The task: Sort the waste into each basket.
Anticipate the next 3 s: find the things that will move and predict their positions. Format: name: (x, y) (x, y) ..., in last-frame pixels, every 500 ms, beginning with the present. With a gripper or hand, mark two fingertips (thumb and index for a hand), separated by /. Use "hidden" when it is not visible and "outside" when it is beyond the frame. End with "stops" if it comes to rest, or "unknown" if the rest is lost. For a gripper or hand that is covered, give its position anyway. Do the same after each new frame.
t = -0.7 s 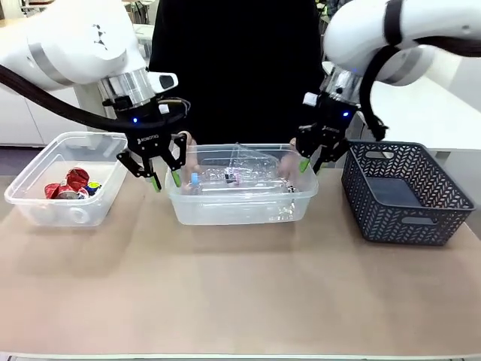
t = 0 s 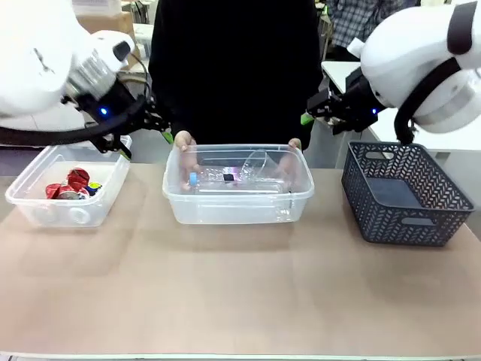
clear plastic bin holding bottles and a cup: (238, 184) (238, 185) (238, 183) (233, 167) (201, 161) (159, 179) (156, 181)
hand on the left: (184, 150)/(186, 172) (184, 150)/(186, 173) (185, 149)/(187, 171) (185, 133)/(180, 150) (180, 120)/(166, 128) (172, 132)/(161, 135) outside
hand on the right: (292, 147)/(289, 171) (292, 147)/(289, 172) (293, 146)/(290, 170) (291, 140)/(284, 169) (253, 158)/(241, 190) (221, 176)/(213, 194) (268, 147)/(260, 153)
robot's left gripper: (170, 141)/(133, 155) (171, 144)/(134, 158) (171, 142)/(134, 157) (126, 84)/(104, 120) (27, 38)/(48, 93) (57, 51)/(65, 102) (52, 50)/(61, 101)
robot's right gripper: (332, 134)/(303, 122) (332, 136)/(303, 125) (331, 136)/(303, 125) (388, 118)/(382, 78) (439, 133)/(451, 84) (442, 123)/(454, 71) (443, 125)/(455, 73)

